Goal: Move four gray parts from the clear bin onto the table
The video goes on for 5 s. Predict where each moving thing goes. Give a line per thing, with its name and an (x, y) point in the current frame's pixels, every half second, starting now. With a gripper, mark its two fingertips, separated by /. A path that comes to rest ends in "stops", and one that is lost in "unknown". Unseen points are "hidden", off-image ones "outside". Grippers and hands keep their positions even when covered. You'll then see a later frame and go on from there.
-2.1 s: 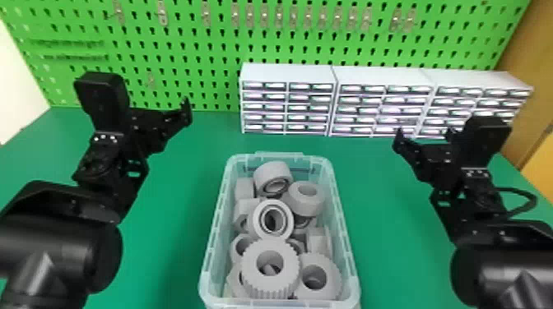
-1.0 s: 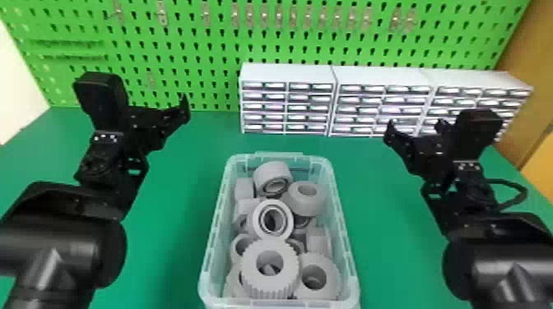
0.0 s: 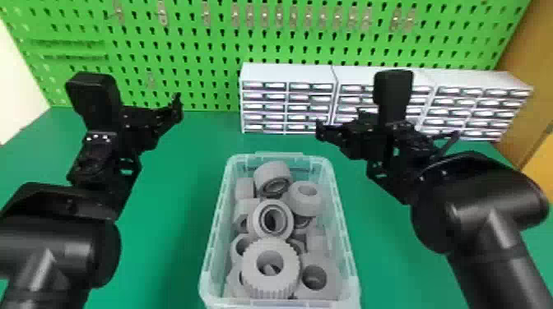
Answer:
robot's left gripper: (123, 90)/(178, 96) (116, 91)/(172, 97) (104, 93)/(162, 99) (101, 95)/(158, 100) (100, 94)/(158, 100) (100, 92)/(158, 99) (100, 92)/(158, 98) (102, 93)/(160, 99) (106, 92)/(163, 99) (104, 94)/(161, 101) (113, 85)/(170, 96)
robot's right gripper: (319, 119)/(358, 112) (301, 139)/(340, 130) (311, 172)/(349, 160) (303, 214)/(336, 196) (295, 239)/(325, 217) (286, 251)/(314, 229) (285, 251)/(312, 228) (285, 252)/(312, 228) (284, 249)/(312, 226) (279, 250)/(307, 228) (281, 244)/(308, 225)

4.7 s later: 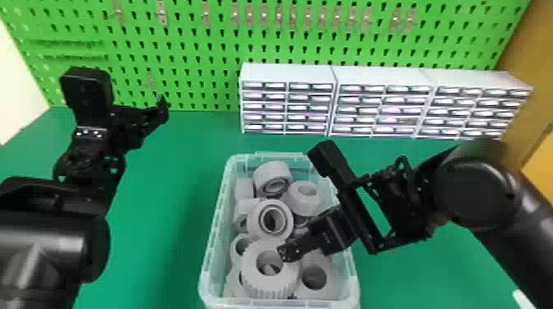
gray toothed gear: (270, 268) (270, 268) (270, 268) (270, 268) (270, 268) (270, 268) (270, 264) (270, 254) (270, 240) (280, 219) (310, 194)
robot's left gripper: (106, 89)/(163, 97) (117, 85)/(173, 96) (118, 75)/(175, 87) (120, 75)/(177, 87) (119, 76)/(177, 88) (124, 72)/(182, 86) (127, 70)/(184, 84) (127, 69)/(184, 84) (128, 71)/(185, 86) (128, 78)/(184, 92) (125, 83)/(181, 96)
robot's right gripper: (278, 251)/(306, 231) (282, 243)/(309, 224) (276, 243)/(301, 222) (264, 247)/(287, 224) (262, 252)/(283, 229) (262, 255)/(282, 232) (265, 254)/(284, 232) (266, 245)/(274, 236) (268, 237)/(276, 228) (275, 215)/(283, 207) (311, 183)/(321, 177)

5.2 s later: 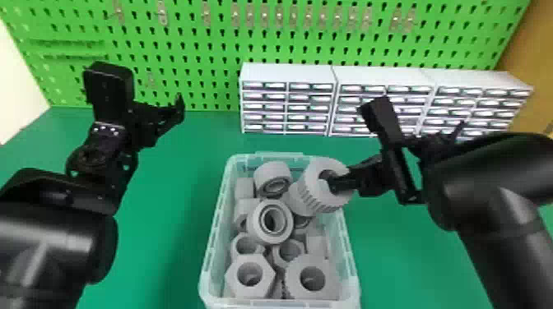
gray toothed gear: (326, 185) (364, 196) (387, 214) (393, 231) (395, 246) (395, 251) (394, 253) stops
robot's left gripper: (125, 84)/(181, 97) (126, 87)/(181, 99) (136, 89)/(190, 101) (137, 92)/(191, 103) (136, 95)/(189, 106) (136, 96)/(189, 106) (136, 96)/(189, 106) (136, 96)/(190, 106) (138, 96)/(191, 107) (138, 98)/(191, 109) (136, 102)/(189, 113)
robot's right gripper: (329, 179)/(339, 174) (365, 190)/(377, 185) (389, 208)/(402, 203) (397, 225)/(409, 221) (399, 243)/(411, 239) (398, 246)/(412, 241) (395, 243)/(416, 235) (388, 209)/(412, 198) (351, 183)/(374, 170) (303, 205)/(323, 190) (304, 225)/(324, 210)

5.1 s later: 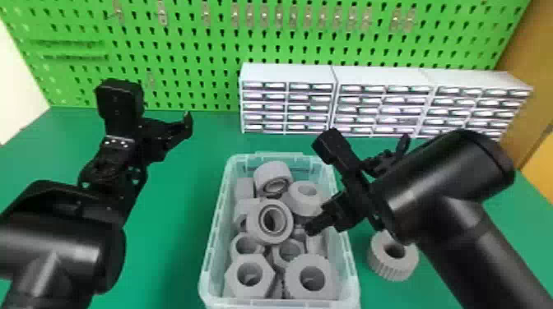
robot's right gripper: (305, 227)/(325, 212) (307, 229)/(327, 213) (307, 228)/(327, 212) (308, 221)/(329, 204) (293, 221)/(312, 204) (283, 223)/(299, 205) (279, 216)/(294, 198) (277, 219)/(292, 201) (274, 221)/(289, 203) (274, 217)/(283, 207) (276, 218)/(281, 212)

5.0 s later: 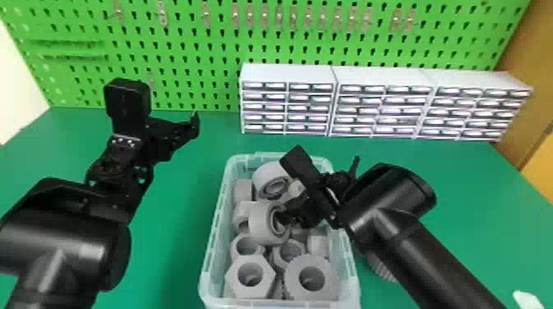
gray round bearing: (270, 223) (270, 223) (284, 199) (316, 164) (373, 180) (427, 214) (438, 231) (449, 248) (457, 262) (451, 262) (453, 264)
robot's right gripper: (276, 218)/(281, 212) (276, 218)/(282, 212) (285, 190)/(291, 184) (327, 151)/(334, 146) (381, 171)/(390, 167) (450, 218)/(461, 217) (499, 245)/(513, 245) (485, 270)/(497, 271) (471, 260)/(483, 260) (460, 259)/(484, 260) (458, 257)/(488, 258)

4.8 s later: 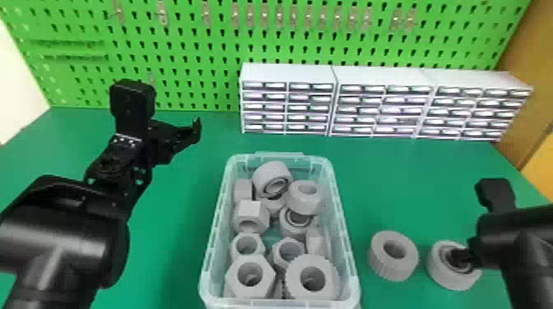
robot's right gripper: (458, 258)/(488, 259) (459, 251)/(490, 251) (450, 206)/(484, 202) (399, 179)/(428, 170) (352, 190)/(378, 178) (323, 209)/(345, 193) (312, 225)/(333, 208) (313, 222)/(334, 205) (313, 220)/(333, 203) (311, 214)/(332, 197) (299, 200)/(319, 184)

